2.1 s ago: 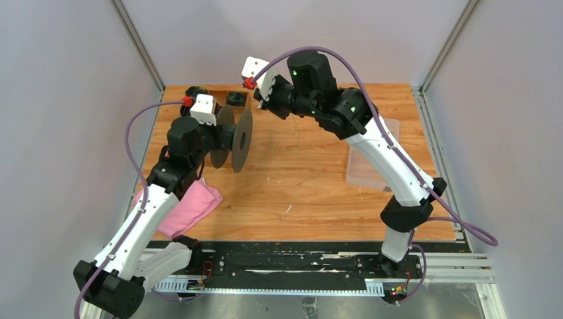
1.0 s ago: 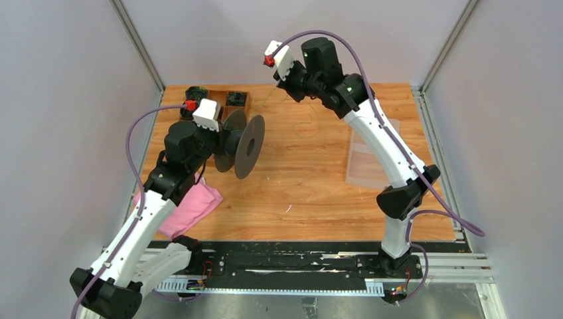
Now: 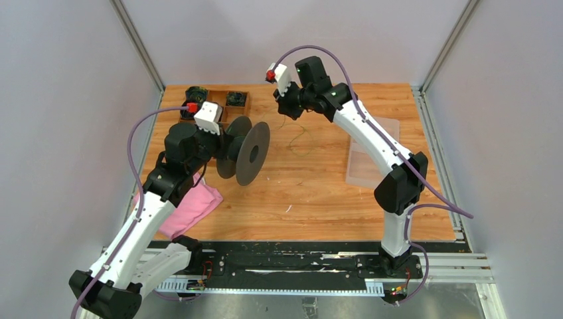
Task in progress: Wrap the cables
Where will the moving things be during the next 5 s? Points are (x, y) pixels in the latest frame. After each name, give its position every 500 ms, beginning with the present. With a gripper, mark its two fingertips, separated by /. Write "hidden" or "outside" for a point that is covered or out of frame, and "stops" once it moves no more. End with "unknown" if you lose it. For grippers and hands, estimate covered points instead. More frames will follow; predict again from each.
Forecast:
dark grey spool: (243, 151) (244, 151) (243, 149) (243, 147) (242, 144) (241, 141) (239, 135) (236, 127) stops
thin green cable: (291, 136) (292, 140) (293, 141) (294, 143) (292, 146) (290, 149) (286, 152) (281, 156) (278, 157) (277, 158) (272, 159)
robot's left gripper: (232, 135)/(233, 135) (234, 135)/(234, 136) (232, 135)/(232, 135) (230, 131)/(230, 131) (226, 129)/(226, 129) (226, 125)/(226, 125) (224, 123)/(224, 123) (219, 116)/(219, 116) (213, 111)/(213, 111) (215, 112)/(215, 112) (217, 113)/(217, 113)
robot's right gripper: (279, 111)/(279, 111) (279, 116)/(280, 115) (281, 128)/(281, 127) (283, 129)/(284, 128) (281, 135)/(282, 134) (277, 142)/(277, 142) (272, 148)/(273, 148) (269, 151)/(269, 150) (266, 154)/(267, 154) (266, 155)/(266, 155) (262, 149)/(262, 148)

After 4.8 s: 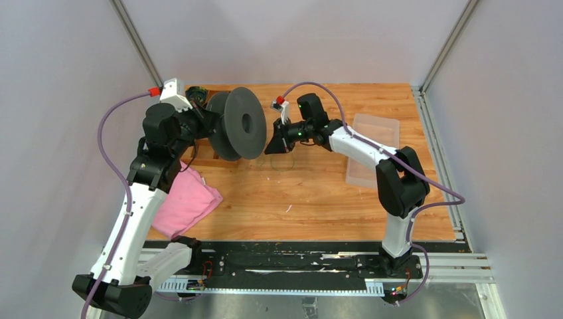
dark grey spool: (237, 123) (236, 123) (236, 123) (239, 124) (240, 124) (238, 123) (228, 117) (214, 108) (209, 106) (212, 110) (223, 127)
thin green cable: (276, 157) (267, 161) (263, 163) (264, 164) (265, 165) (265, 168) (266, 177) (264, 187) (263, 183) (270, 164) (269, 144)
robot's left gripper: (217, 113)/(217, 113) (216, 113)/(216, 113) (217, 112)/(217, 112) (221, 113)/(221, 113) (221, 112)/(221, 112) (221, 112)/(221, 111) (208, 107)/(208, 107) (196, 99)/(196, 99) (192, 97)/(193, 97) (196, 98)/(196, 98) (212, 115)/(212, 115)
robot's right gripper: (264, 152)/(265, 152) (259, 152)/(261, 151) (260, 149)/(263, 146) (263, 151)/(269, 146) (265, 156)/(272, 150) (266, 161)/(268, 159) (272, 169)/(273, 169) (272, 195)/(272, 195) (273, 179)/(273, 178) (281, 161)/(280, 160) (279, 130)/(279, 129)

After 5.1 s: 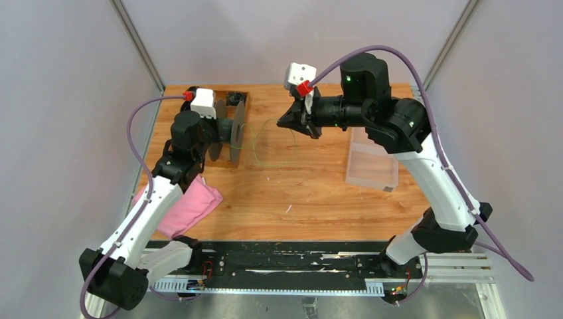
dark grey spool: (226, 131) (234, 142) (240, 150) (246, 153) (247, 152) (245, 147) (244, 142) (241, 136) (235, 125) (230, 118) (228, 113)
thin green cable: (268, 140) (276, 113) (285, 95) (291, 95) (297, 108) (296, 114) (293, 119) (291, 124) (288, 129) (281, 140) (270, 153)
robot's left gripper: (216, 118)/(216, 118) (227, 130)/(227, 130) (233, 135)/(233, 135) (239, 138)/(239, 138) (239, 138)/(239, 138) (236, 131)/(237, 131) (232, 124)/(232, 124) (226, 120)/(226, 120) (216, 106)/(216, 106) (211, 105)/(211, 105) (209, 101)/(209, 101)
robot's right gripper: (277, 124)/(277, 123) (278, 89)/(278, 88) (296, 65)/(297, 65) (304, 71)/(305, 71) (309, 91)/(309, 90) (311, 109)/(311, 108) (309, 119)/(310, 118) (305, 129)/(305, 128) (307, 142)/(308, 142) (301, 159)/(302, 158) (277, 175)/(277, 175)

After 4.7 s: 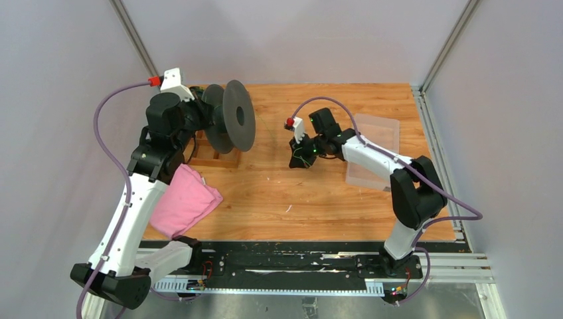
dark grey spool: (229, 116) (227, 111) (224, 113) (222, 113) (227, 120) (235, 132) (238, 136) (240, 137) (242, 138) stops
thin green cable: (277, 149) (264, 158) (253, 166) (243, 164) (239, 154) (244, 140) (249, 129) (253, 124) (259, 122) (265, 122) (272, 124)
robot's left gripper: (210, 105)/(210, 105) (208, 100)/(208, 100) (206, 103)/(206, 103) (206, 102)/(206, 102) (214, 110)/(214, 110) (228, 121)/(228, 121) (230, 123)/(230, 123) (231, 123)/(231, 123) (233, 123)/(233, 123) stops
robot's right gripper: (289, 166)/(290, 166) (276, 178)/(276, 178) (266, 196)/(266, 195) (250, 194)/(250, 194) (239, 179)/(239, 178) (245, 149)/(245, 148) (248, 123)/(249, 122) (258, 113)/(258, 113) (265, 108)/(266, 107) (273, 108)/(273, 107) (282, 108)/(283, 107)

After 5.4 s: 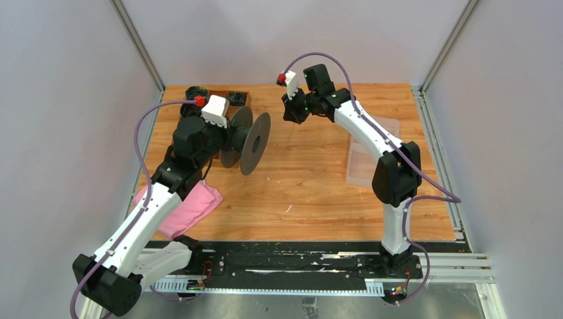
dark grey spool: (245, 140) (246, 141) (248, 140) (248, 137) (244, 132) (240, 126) (236, 124) (234, 124) stops
thin green cable: (278, 128) (274, 133) (269, 138) (265, 143) (259, 146) (253, 146) (248, 146) stops
robot's left gripper: (235, 125)/(235, 125) (235, 125)/(235, 125) (236, 125)/(236, 125) (235, 123)/(235, 123) (228, 119)/(228, 119) (222, 117)/(222, 117) (218, 115)/(218, 115) (216, 114)/(216, 114) stops
robot's right gripper: (284, 118)/(285, 118) (285, 128)/(285, 128) (279, 136)/(279, 136) (274, 149)/(274, 149) (266, 156)/(266, 155) (259, 159)/(259, 159) (257, 162)/(257, 162) (258, 161)/(259, 161) (261, 164)/(263, 163) (262, 167)/(264, 165) (260, 171)/(261, 171)

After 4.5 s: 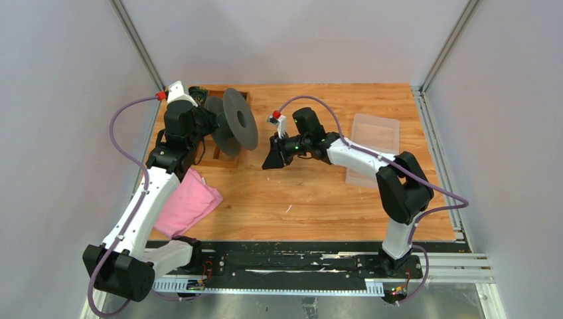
dark grey spool: (230, 122) (230, 122) (231, 124) (236, 126) (242, 127) (243, 127) (244, 129) (250, 131) (256, 138) (262, 144) (266, 149)
thin green cable: (246, 147) (245, 148) (239, 140) (239, 135) (241, 133) (242, 132) (244, 133) (249, 135) (253, 138) (258, 141) (261, 144)
robot's left gripper: (213, 113)/(213, 113) (213, 113)/(213, 113) (213, 114)/(213, 114) (221, 116)/(221, 116) (228, 113)/(228, 113) (231, 115)/(231, 115) (235, 115)/(236, 115) (245, 117)/(245, 117) (253, 117)/(253, 117) (257, 126)/(257, 126) (257, 132)/(257, 132)
robot's right gripper: (262, 168)/(264, 166) (260, 172)/(260, 171) (244, 158)/(244, 158) (237, 149)/(238, 148) (237, 145)/(237, 145) (238, 145)/(238, 144) (240, 143)/(241, 142) (243, 146)/(243, 145) (246, 149)/(247, 149) (251, 153)/(251, 152) (253, 135)/(253, 134)

